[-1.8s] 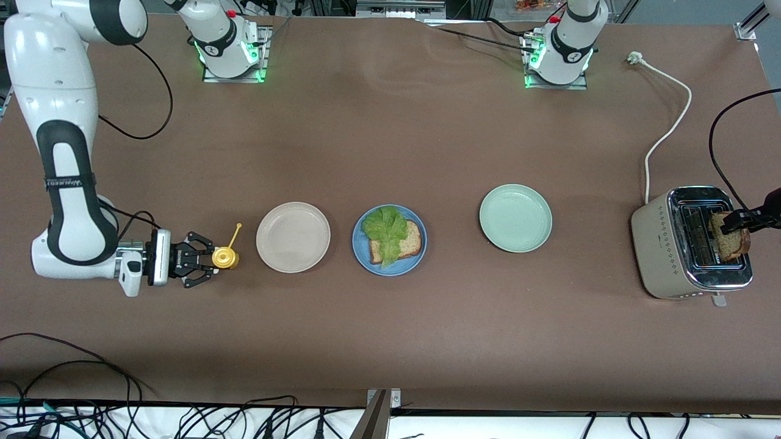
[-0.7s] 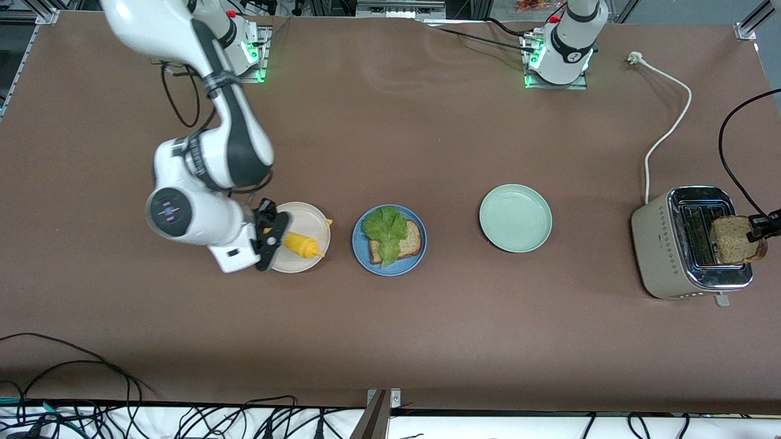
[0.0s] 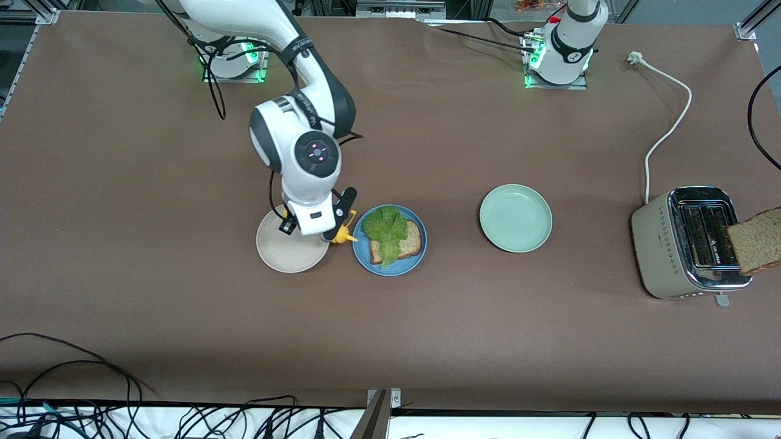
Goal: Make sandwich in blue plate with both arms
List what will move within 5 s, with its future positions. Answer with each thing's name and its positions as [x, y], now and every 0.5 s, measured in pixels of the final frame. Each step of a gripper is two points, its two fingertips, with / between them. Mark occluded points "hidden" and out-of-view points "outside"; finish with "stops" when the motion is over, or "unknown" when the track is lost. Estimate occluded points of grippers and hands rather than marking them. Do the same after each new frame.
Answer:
yellow mustard bottle: [326, 228] [326, 219] [317, 222] [308, 227] [285, 231] [240, 232] [200, 224] [200, 224] [209, 226] [217, 229] [213, 235]
toasted bread slice: [763, 240] [770, 237] [768, 235] [766, 232] [755, 228] [730, 225] [671, 222] [617, 218] [565, 214] [515, 211] [469, 222]
robot's left gripper: outside outside outside outside outside [754, 212]/[759, 213] [693, 211]/[697, 213] [638, 210]/[642, 211] [586, 206]/[590, 207] [533, 203]/[536, 205] [483, 215]/[486, 217]
robot's right gripper: [292, 222]/[297, 213] [302, 213]/[306, 205] [299, 217]/[303, 209] [291, 221]/[295, 213] [256, 227]/[262, 217] [227, 228]/[230, 218] [201, 222]/[201, 211] [202, 223]/[200, 213] [223, 228]/[221, 219] [231, 235]/[229, 226] [227, 244]/[226, 235]

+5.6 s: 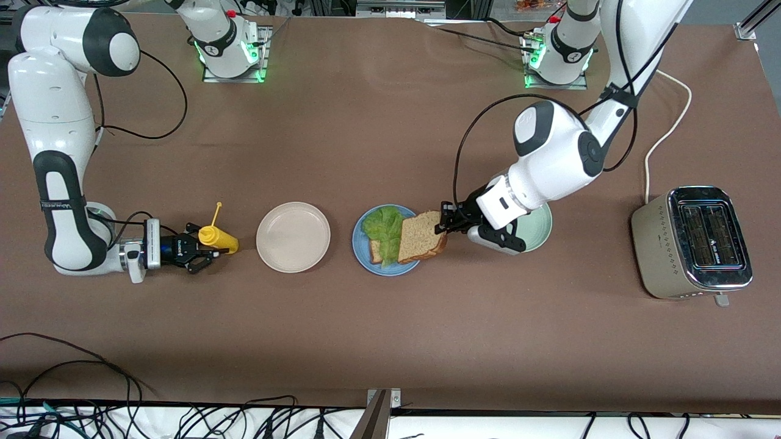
toasted bread slice: [422, 237] [415, 245] [401, 246] [393, 241] [391, 240] [393, 245] stops
robot's left gripper: [437, 229]/[440, 230] [427, 237]/[429, 238] [415, 241]/[418, 241] [405, 233]/[407, 234] [402, 232]/[408, 233] [398, 231]/[418, 234] [400, 231]/[426, 235] [420, 228]/[448, 233] [481, 216]/[514, 223] [560, 200]/[603, 206] [622, 167]/[670, 172]
robot's right gripper: [229, 248]/[228, 240] [229, 249]/[229, 240] [226, 258]/[224, 232] [206, 263]/[203, 232] [170, 263]/[167, 230] [127, 257]/[131, 220] [101, 242]/[121, 208] [105, 218]/[140, 199] [103, 203]/[145, 196] [82, 178]/[128, 172] [80, 176]/[127, 170]

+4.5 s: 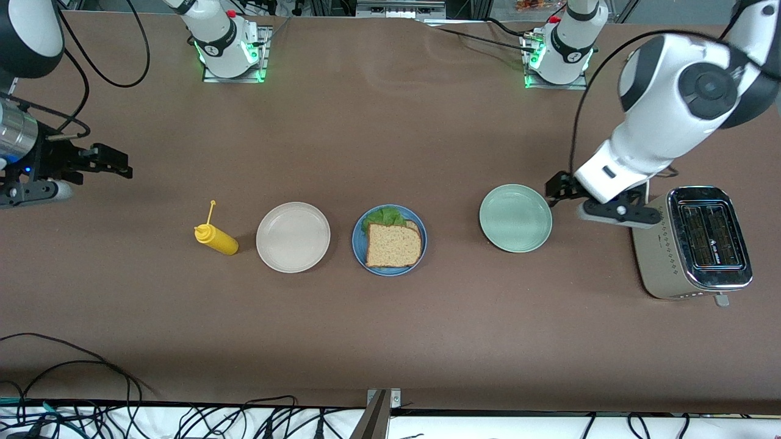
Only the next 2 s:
robot's left gripper: [554, 202]/[596, 208] [619, 169]/[666, 174] [672, 135]/[724, 136] [701, 129]/[754, 131] [695, 133]/[748, 136]
robot's right gripper: [83, 180]/[129, 174] [80, 176]/[128, 170] [71, 177]/[119, 172] [63, 177]/[112, 172] [56, 176]/[107, 171]

